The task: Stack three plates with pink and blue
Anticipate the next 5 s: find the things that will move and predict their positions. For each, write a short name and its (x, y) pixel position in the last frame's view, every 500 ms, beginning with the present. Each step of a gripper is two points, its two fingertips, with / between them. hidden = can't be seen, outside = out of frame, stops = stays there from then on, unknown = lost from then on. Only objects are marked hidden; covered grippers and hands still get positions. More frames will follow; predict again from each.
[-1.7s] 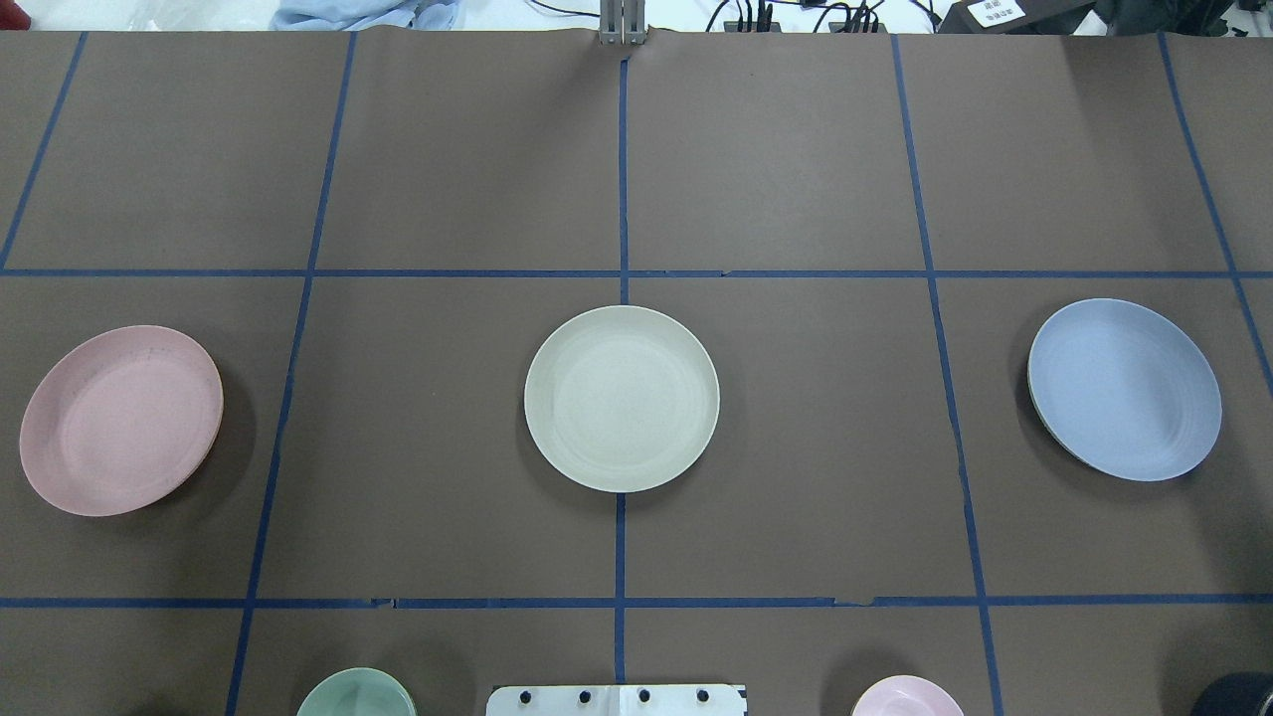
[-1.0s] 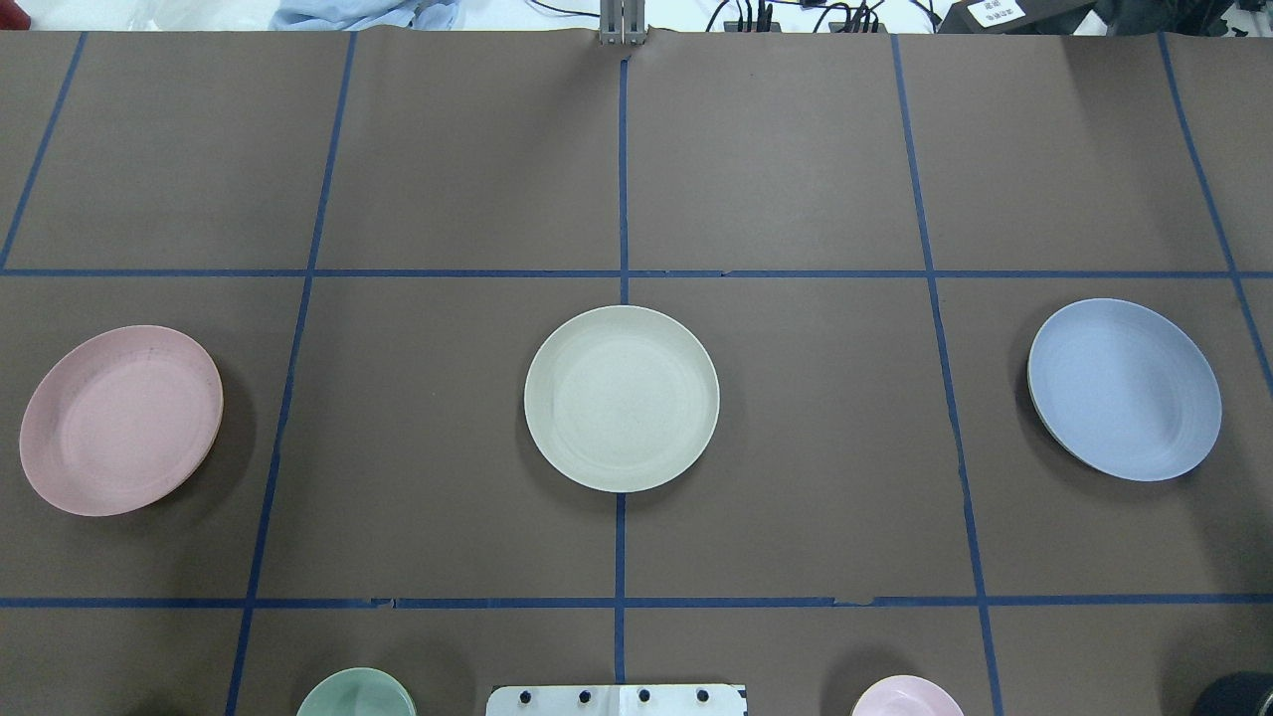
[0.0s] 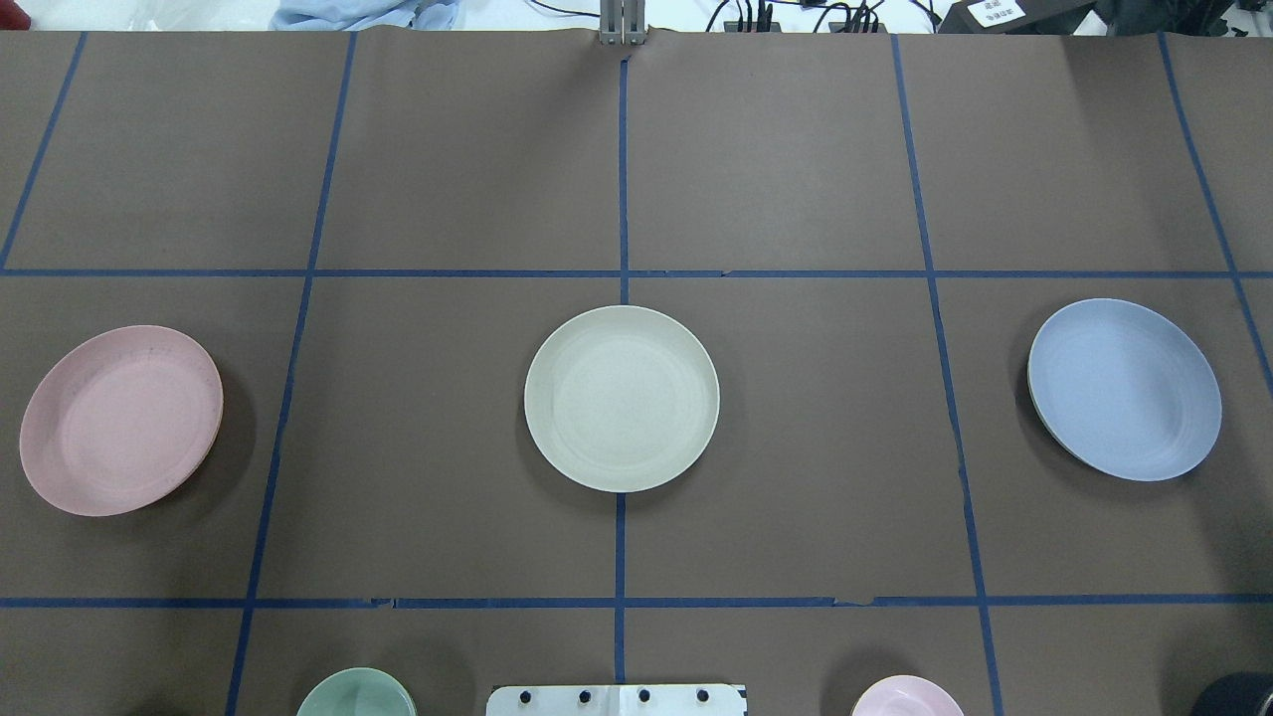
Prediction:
pink plate: (121, 420) (121, 420) (121, 420) (121, 420) (121, 420) (121, 420) (121, 420) (122, 421) (129, 422) (166, 400) (266, 308)
robot's left gripper: outside outside outside outside outside outside/(51, 371) (19, 390)/(71, 400) (33, 403)/(78, 412) (62, 412)/(69, 414) (97, 381)/(100, 381) (173, 319)/(176, 319)

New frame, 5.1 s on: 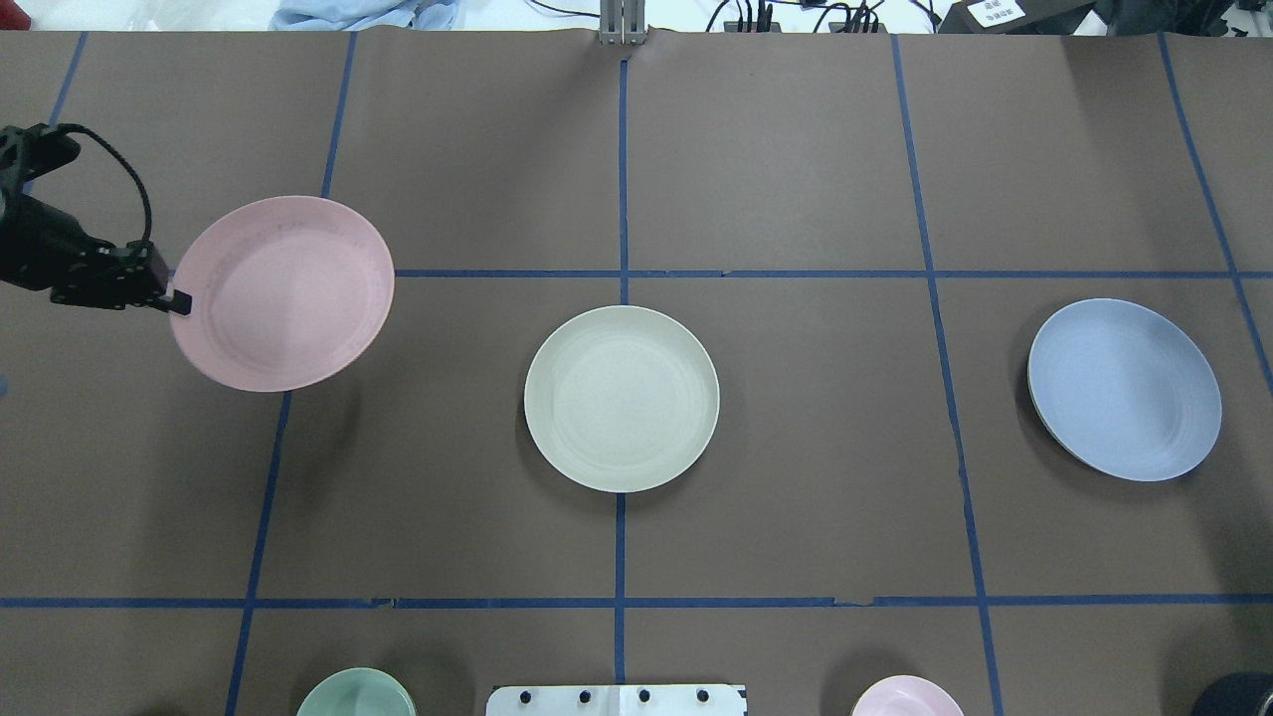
pink plate: (282, 292) (448, 303) (519, 322) (576, 342) (616, 360) (621, 373) (627, 386) (631, 396) stops
robot's left gripper: (190, 314)/(193, 313) (344, 319)/(347, 318) (472, 348)/(475, 347) (501, 370)/(504, 368) (529, 385)/(532, 384) (536, 401)/(539, 400) (535, 405)/(543, 402) (526, 396)/(547, 389) (475, 354)/(495, 347) (469, 345)/(489, 338) (469, 344)/(490, 336)
robot's right gripper: outside outside outside outside outside outside outside outside (1228, 390)/outside (1180, 386)/(1243, 385) (1184, 393)/(1238, 393)

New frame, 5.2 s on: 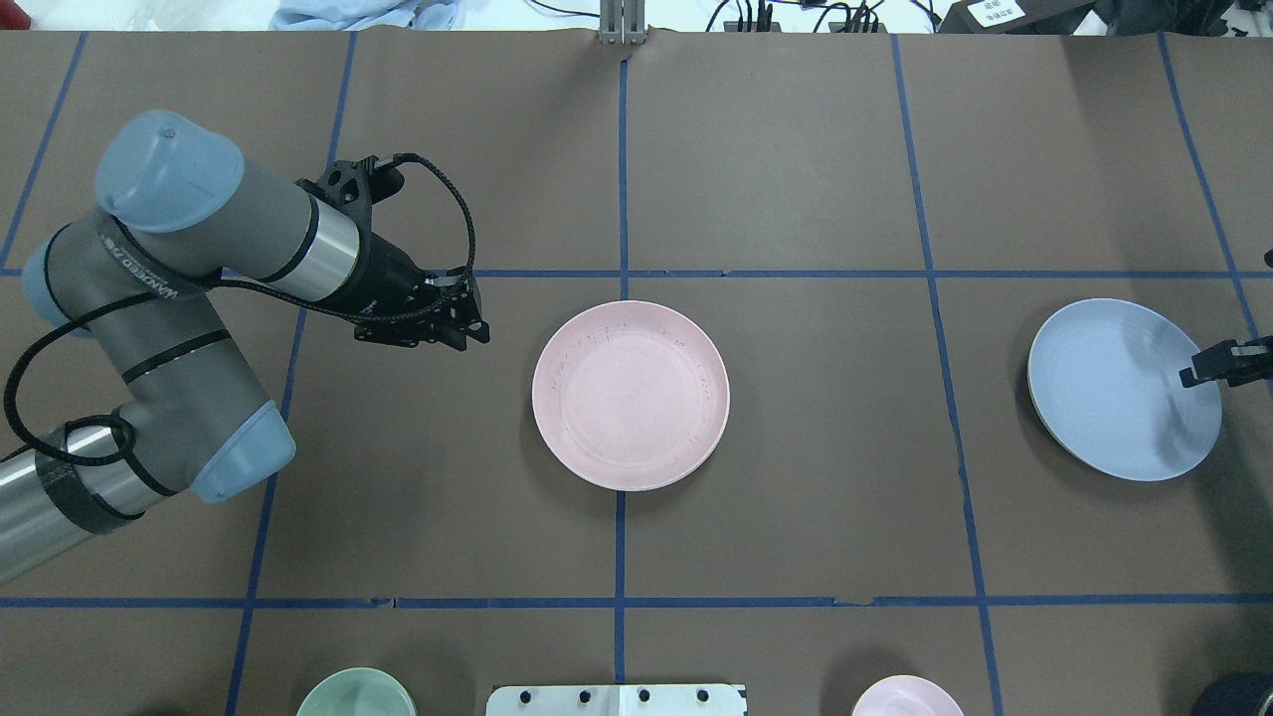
blue plate: (1124, 390) (1122, 388) (1090, 372) (988, 302) (741, 296) (658, 330) (636, 388) stops
robot's left gripper: (469, 344)/(490, 336) (467, 341)/(488, 334) (461, 341)/(482, 333) (454, 338)/(474, 331) (407, 324)/(426, 318) (374, 317)/(393, 312) (374, 316)/(394, 311) (373, 317)/(392, 312) (372, 318)/(392, 313) (351, 314)/(370, 310) (210, 283)/(229, 285)
robot's right gripper: (1186, 395)/(1235, 395) (1203, 399)/(1208, 399) (1182, 385)/(1186, 385) (1093, 323)/(1095, 324) (828, 316)/(831, 317) (731, 375)/(734, 377) (729, 411)/(732, 412) (725, 415)/(728, 416) (710, 402)/(738, 412) (744, 367)/(810, 395) (936, 317)/(1003, 339)

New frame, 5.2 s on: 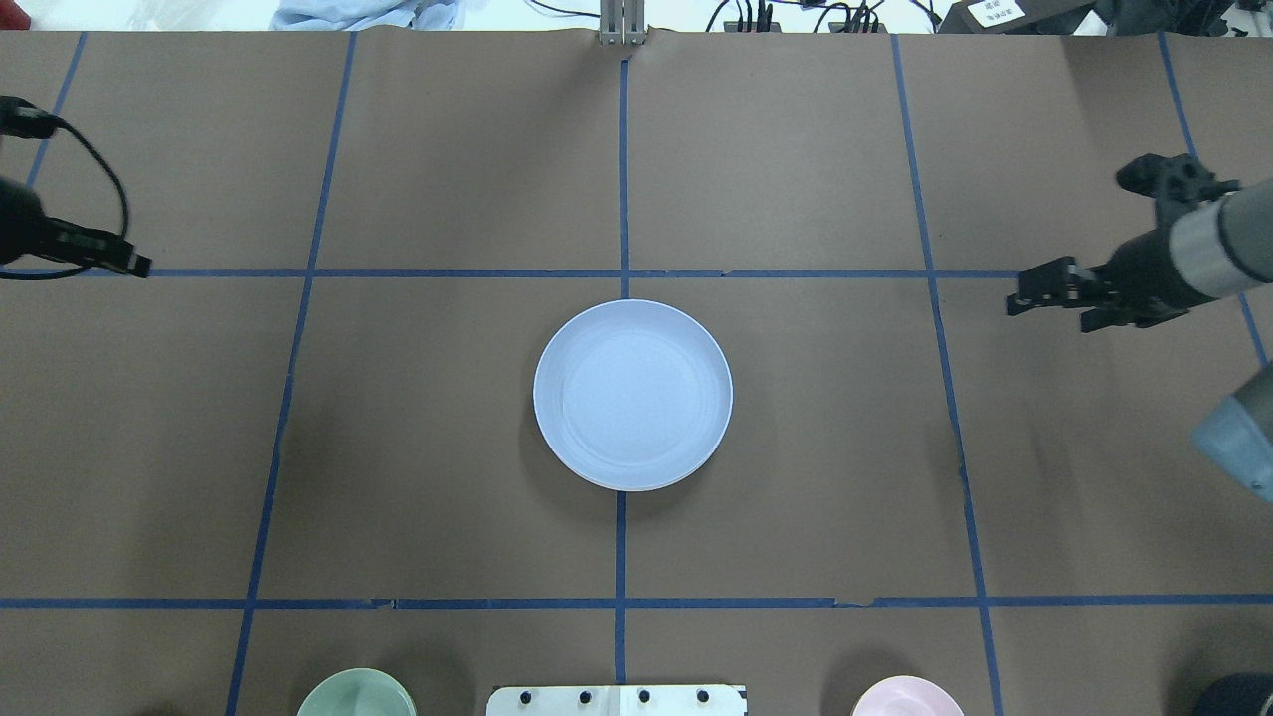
robot's left gripper: (100, 260)/(120, 264) outside outside outside outside outside stops
robot's right gripper: (1043, 319)/(1112, 333) (1227, 320)/outside outside outside outside outside outside outside outside outside outside

